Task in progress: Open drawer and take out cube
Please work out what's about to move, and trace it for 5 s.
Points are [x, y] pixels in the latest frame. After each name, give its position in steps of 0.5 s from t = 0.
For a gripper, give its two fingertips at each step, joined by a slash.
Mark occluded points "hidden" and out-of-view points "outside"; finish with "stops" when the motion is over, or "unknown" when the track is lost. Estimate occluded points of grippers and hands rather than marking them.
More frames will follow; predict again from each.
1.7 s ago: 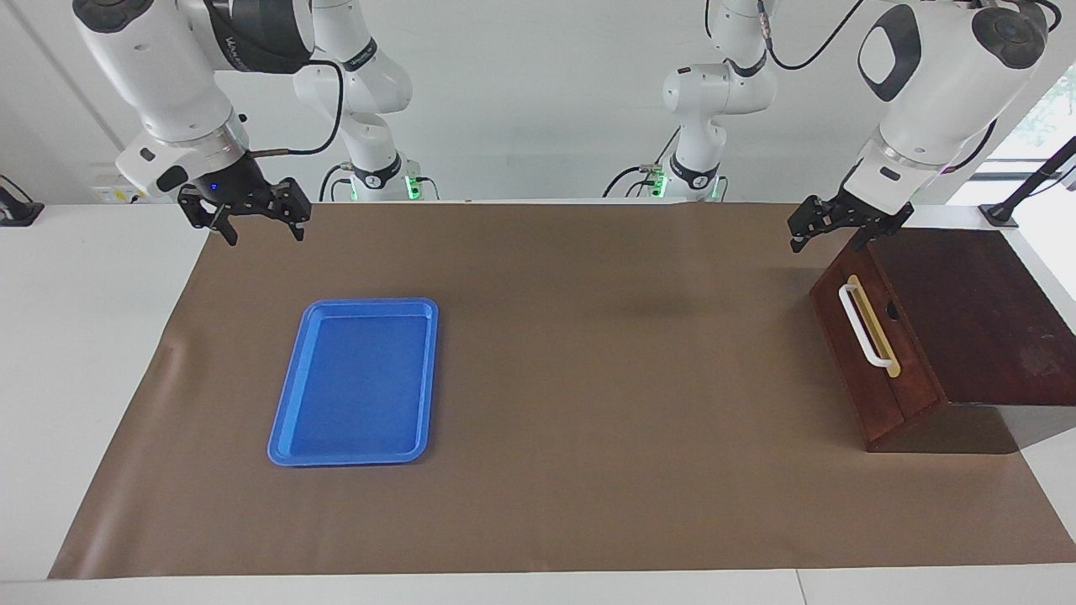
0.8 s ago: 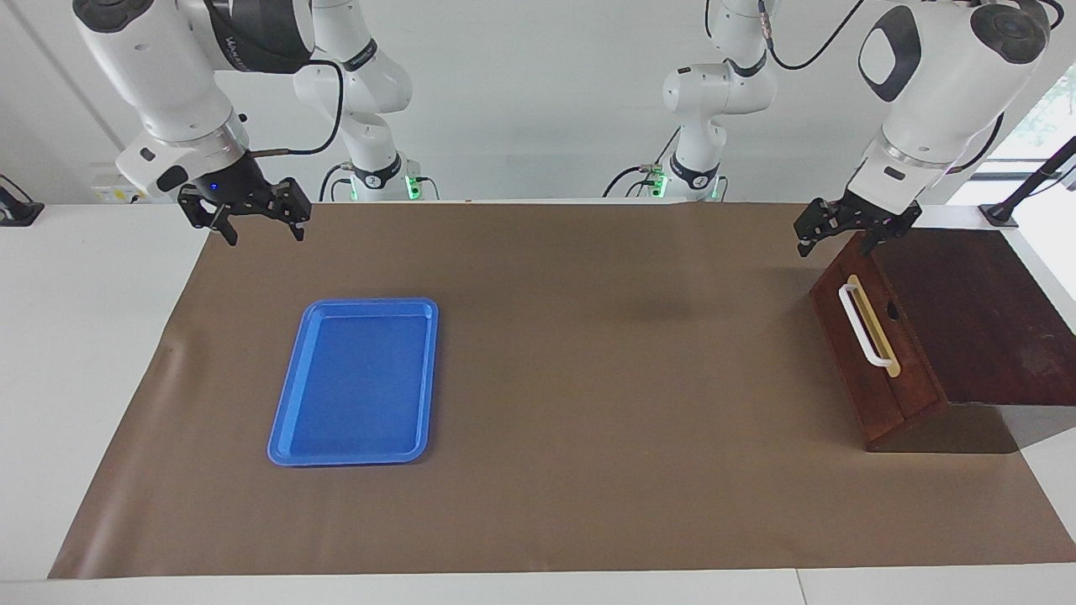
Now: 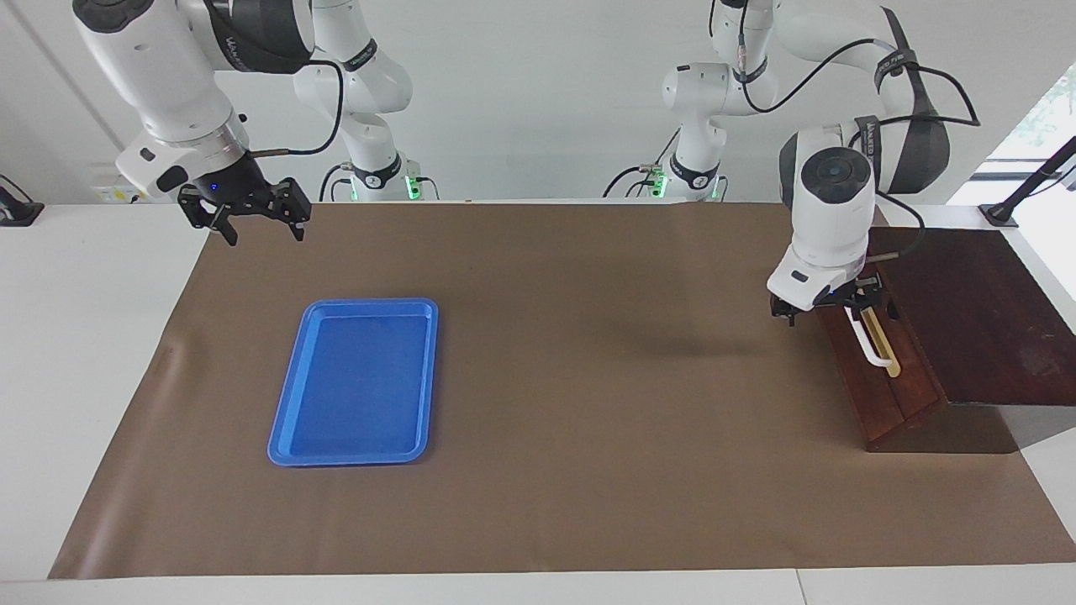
wooden drawer with white handle: [940, 333] [940, 333] [940, 333] [940, 333] [940, 333] [940, 333] [940, 333] [923, 333] [896, 333] [868, 333] [857, 333]
yellow cube: hidden hidden hidden hidden hidden hidden hidden [903, 323] [883, 322] [857, 321] [847, 321]
robot's left gripper: [794, 328]/[852, 322] [818, 338]/[875, 332] [812, 341]/[868, 335] [785, 352]/[839, 343] [777, 351]/[830, 341] [812, 350]/[866, 339] [823, 355]/[877, 345] [805, 364]/[858, 354] [758, 368]/[810, 358] [741, 368]/[792, 358] [725, 367]/[775, 358]

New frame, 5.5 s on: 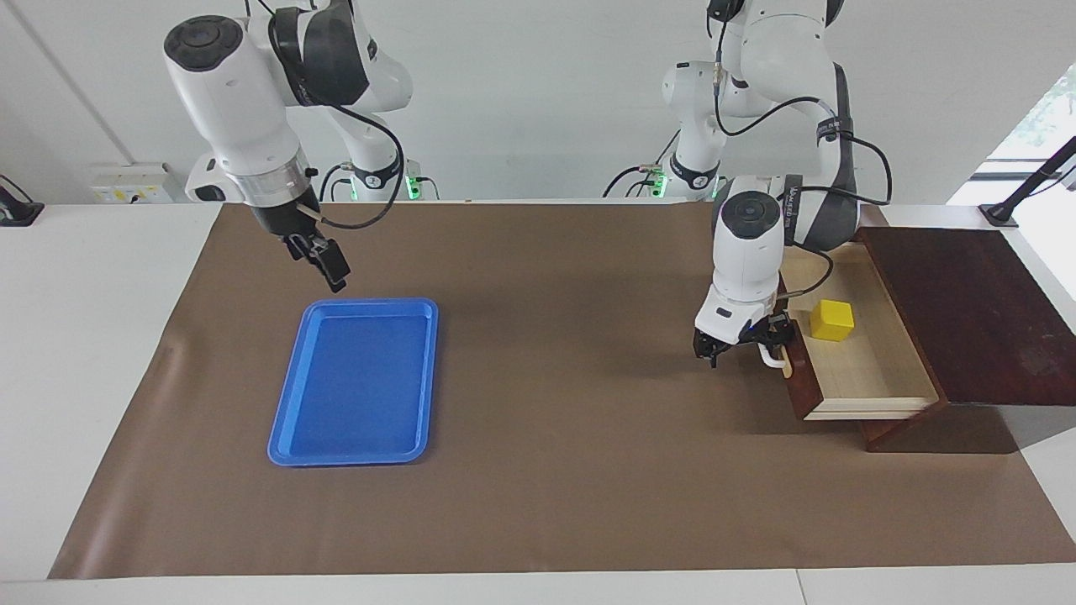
robot's left gripper: [716, 365]/[766, 356] [723, 362]/[774, 351] [745, 338]/[797, 321] [813, 337]/[842, 299] [862, 349]/[859, 302] [872, 353]/[875, 310] [859, 348]/[863, 308] [853, 347]/[855, 312] [854, 332]/[854, 331] [865, 339]/[866, 322] [859, 344]/[856, 301]
robot's right gripper: [296, 255]/[334, 283] [384, 296]/[397, 336] [449, 301]/[456, 346] [510, 307]/[523, 354] [524, 318]/[532, 367] [522, 309]/[532, 356] [511, 298]/[525, 341] [508, 297]/[522, 340] [497, 298]/[503, 346] [498, 297]/[503, 345] [519, 304]/[521, 352]

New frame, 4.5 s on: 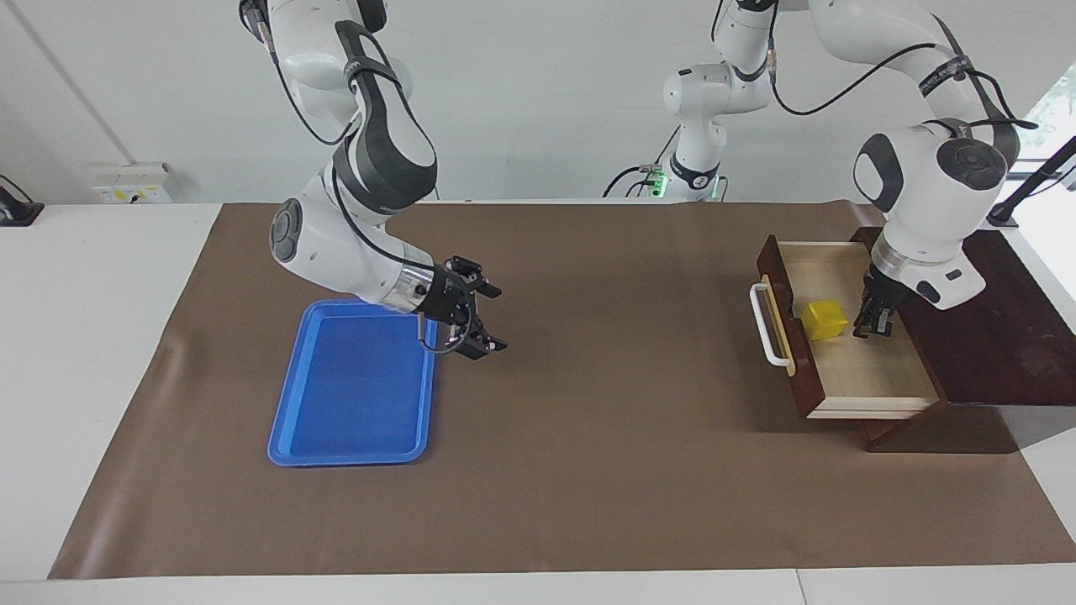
yellow cube: [824, 319] [824, 319] [822, 319] [820, 320] [821, 322] [825, 320] [805, 302] [685, 300] [638, 302] [610, 301] [597, 299]
robot's left gripper: [865, 340]/[866, 321] [857, 343]/[855, 300] [835, 340]/[828, 298] [843, 336]/[834, 303] [842, 334]/[834, 309] [871, 331]/[858, 305] [821, 316]/[805, 290] [691, 311]/[680, 285] [643, 316]/[633, 290] [629, 312]/[619, 287] [616, 310]/[606, 285]
robot's right gripper: [498, 297]/[503, 345] [520, 304]/[522, 351] [539, 297]/[541, 345] [543, 295]/[547, 342] [543, 295]/[548, 342] [543, 295]/[548, 341] [543, 295]/[548, 341] [543, 295]/[548, 341] [543, 295]/[548, 342] [553, 290]/[562, 334] [563, 287]/[578, 328]

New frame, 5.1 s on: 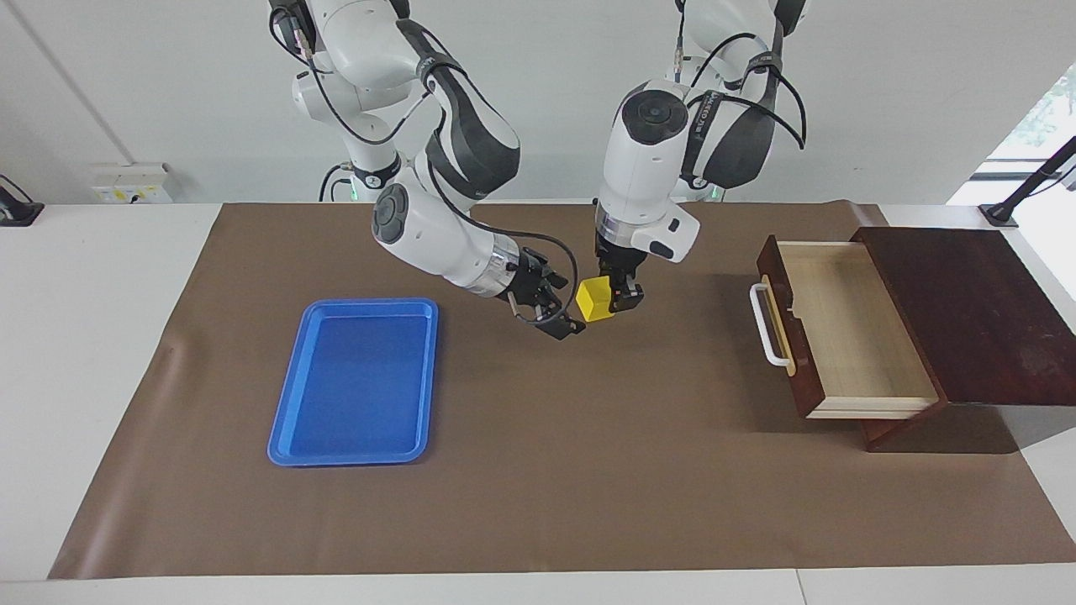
wooden drawer with white handle: [846, 331] [846, 331] [846, 331] [846, 331] [846, 331] [846, 331] [849, 332] [869, 333] [917, 333] [940, 333] [940, 333]
yellow cube: [595, 299] [595, 299] [595, 299] [597, 301] [599, 303] [568, 321] [479, 353] [380, 376] [362, 382] [368, 375] [370, 370]
robot's left gripper: [616, 310]/[606, 285] [616, 311]/[606, 285] [616, 312]/[605, 287] [617, 314]/[606, 289] [635, 324]/[615, 283] [724, 349]/[702, 304] [781, 357]/[761, 312] [823, 360]/[804, 314] [896, 359]/[872, 316] [897, 357]/[878, 314] [887, 310]/[894, 271]
robot's right gripper: [564, 288]/[580, 328] [572, 288]/[589, 328] [585, 288]/[602, 327] [590, 297]/[601, 321] [590, 299]/[601, 323] [583, 306]/[593, 330] [476, 346]/[478, 375] [371, 369]/[364, 399] [369, 375]/[362, 403] [376, 367]/[371, 393] [373, 359]/[368, 384]

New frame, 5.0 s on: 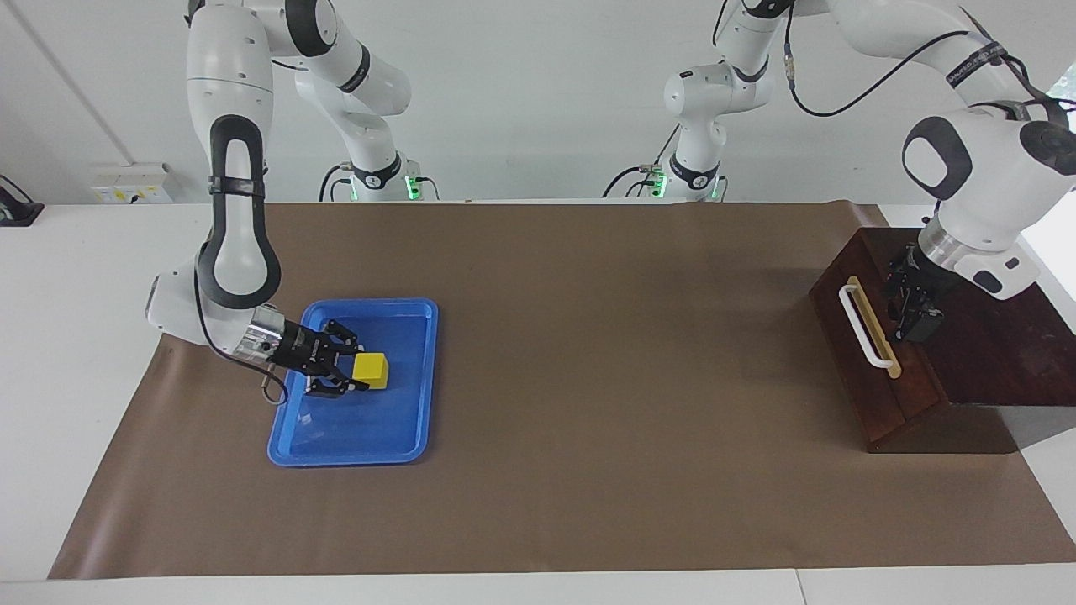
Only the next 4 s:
robot's left gripper: [888, 311]/[895, 272] [841, 269]/[881, 247] [822, 248]/[874, 243] [816, 227]/[870, 226] [805, 232]/[858, 232] [806, 227]/[860, 228] stops
robot's right gripper: [373, 360]/[368, 384] [372, 357]/[368, 381] [355, 342]/[350, 383] [317, 286]/[335, 320] [256, 241]/[306, 253] [245, 239]/[302, 243] [246, 236]/[304, 237] stops

